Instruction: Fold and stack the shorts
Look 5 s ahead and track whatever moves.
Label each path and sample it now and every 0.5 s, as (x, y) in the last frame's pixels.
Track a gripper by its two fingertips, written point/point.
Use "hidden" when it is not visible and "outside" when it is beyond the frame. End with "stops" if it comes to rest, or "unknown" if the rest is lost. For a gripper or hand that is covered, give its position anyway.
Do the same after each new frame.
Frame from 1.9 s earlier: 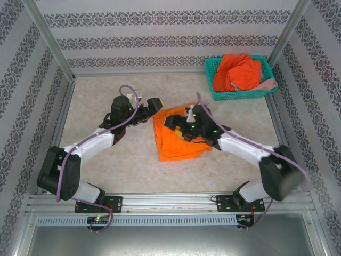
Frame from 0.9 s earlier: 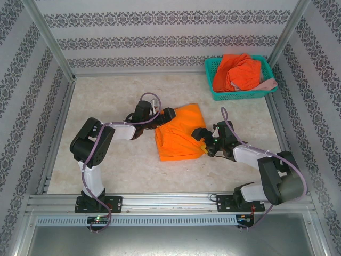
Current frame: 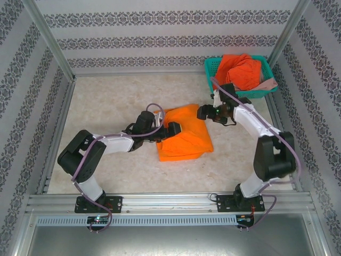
light orange shorts: (182, 133) (182, 133) (188, 133) (225, 130) (254, 128) stops
red-orange drawstring shorts: (237, 73) (237, 73) (237, 73) (237, 73) (237, 73) (237, 73) (237, 73) (235, 73) (232, 72) (231, 70) (222, 57)
robot's left gripper: (170, 134)/(181, 129) (169, 138)/(180, 134) (165, 135)/(175, 130) (154, 127)/(166, 123) (149, 127)/(160, 123) (149, 127)/(160, 123) (147, 129)/(158, 124) stops
robot's right gripper: (199, 116)/(213, 119) (197, 125)/(207, 127) (209, 128)/(209, 128) (259, 118)/(260, 117) (272, 111)/(280, 108) (249, 65)/(268, 72) (235, 67)/(246, 72) (240, 71)/(241, 71) (249, 51)/(249, 52) (248, 43)/(249, 44) (239, 13)/(239, 13)

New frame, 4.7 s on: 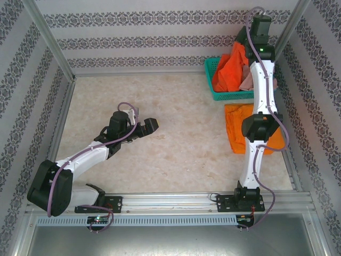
red-orange drawstring shorts: (231, 68) (216, 49) (160, 93) (152, 128) (150, 135) (148, 127) (144, 106) (140, 67) (157, 103) stops
robot's left gripper: (146, 128)/(158, 123) (146, 127)/(158, 123) (133, 117)/(145, 113) (123, 123)/(137, 118) (129, 106)/(143, 100) (146, 116)/(156, 115) (142, 61)/(142, 61) (167, 94)/(176, 103) (139, 87)/(158, 95) (142, 119)/(154, 116) (148, 125)/(155, 120)
robot's right gripper: (247, 33)/(247, 33) (225, 1)/(225, 1) (180, 49)/(184, 48) (183, 109)/(201, 103) (185, 119)/(202, 117) (203, 122)/(221, 124) (206, 119)/(224, 123) (219, 110)/(236, 115) (200, 123)/(217, 123) (168, 127)/(185, 123) (173, 127)/(190, 124)

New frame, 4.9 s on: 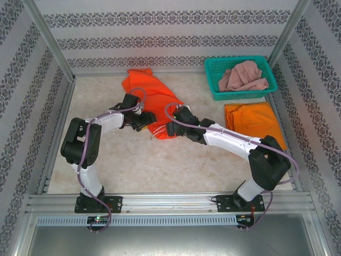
red-orange drawstring shorts: (157, 103) (156, 103) (155, 101) (153, 99) (151, 97) (149, 100) (148, 112) (148, 124) (149, 131) (152, 132) (155, 133)
robot's left gripper: (147, 126)/(155, 121) (150, 123)/(155, 120) (152, 117)/(152, 117) (152, 107)/(152, 107) (147, 104)/(147, 104) (98, 60)/(98, 60) (38, 18)/(38, 18) (121, 29)/(121, 29) (180, 90)/(182, 90) (154, 53)/(173, 54) (114, 118)/(132, 114)
robot's right gripper: (171, 127)/(189, 124) (174, 129)/(192, 126) (169, 125)/(186, 123) (167, 125)/(183, 125) (178, 124)/(179, 124) (135, 101)/(136, 101) (78, 94)/(79, 93) (140, 102)/(141, 102) (199, 142)/(202, 143) (205, 142)/(217, 148) (198, 145)/(212, 149)

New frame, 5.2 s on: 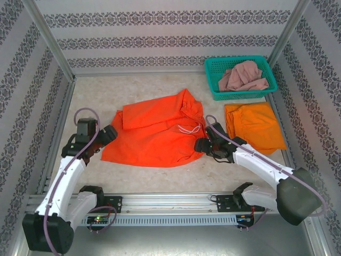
red-orange drawstring shorts: (157, 133) (157, 133) (157, 133) (157, 133) (157, 133) (157, 133) (157, 133) (157, 133) (149, 107) (142, 80) (143, 67)
robot's left gripper: (100, 141)/(113, 132) (101, 159)/(110, 149) (104, 166)/(111, 157) (104, 166)/(108, 161) (103, 156)/(109, 150) (102, 156)/(108, 150) (100, 161)/(107, 153) (107, 156)/(107, 156) (103, 141)/(103, 141) (72, 46)/(72, 46) (55, 67)/(55, 67)
robot's right gripper: (198, 146)/(210, 150) (198, 148)/(207, 151) (199, 149)/(205, 151) (200, 150)/(203, 151) (199, 150)/(203, 151) (199, 150)/(203, 151) (199, 150)/(202, 151) (200, 150)/(201, 150) (201, 141)/(202, 141) (193, 50)/(194, 50) (201, 65)/(201, 65)

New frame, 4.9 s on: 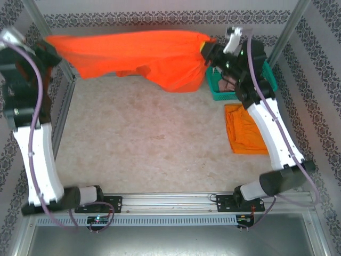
red-orange drawstring shorts: (141, 57) (151, 109) (145, 77) (121, 52) (143, 100) (147, 111) (143, 105) (143, 101) (145, 98) (148, 98) (151, 99)
robot's left gripper: (45, 43)/(45, 43) (86, 123)/(86, 123) (77, 48)/(77, 48) (45, 53)/(45, 53) (84, 136)/(84, 136) (80, 137)/(80, 137) (76, 103)/(76, 103) (91, 71)/(91, 71) (104, 60)/(104, 60) (104, 55)/(119, 48) (106, 68)/(122, 60)
robot's right gripper: (203, 43)/(203, 44) (196, 122)/(197, 122) (184, 54)/(185, 54) (192, 42)/(192, 42) (191, 130)/(191, 130) (190, 136)/(191, 136) (191, 122)/(191, 122) (195, 113)/(195, 114) (196, 109)/(197, 110) (203, 95)/(207, 107) (179, 88)/(186, 100)

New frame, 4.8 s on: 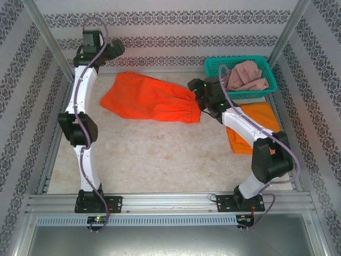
red-orange drawstring shorts: (151, 99) (151, 99) (149, 105) (146, 120) (146, 123) stops
robot's left gripper: (103, 55)/(119, 47) (115, 96)/(128, 88) (110, 113)/(123, 104) (102, 132)/(115, 121) (107, 133)/(119, 122) (106, 131)/(118, 121) (171, 113)/(175, 112) (182, 134)/(183, 133) stops
robot's right gripper: (191, 85)/(198, 98) (175, 96)/(184, 107) (178, 108)/(187, 117) (180, 117)/(190, 126) (181, 106)/(190, 116) (190, 104)/(201, 113) (207, 118)/(222, 124) (198, 130)/(210, 136) (194, 127)/(203, 134) stops

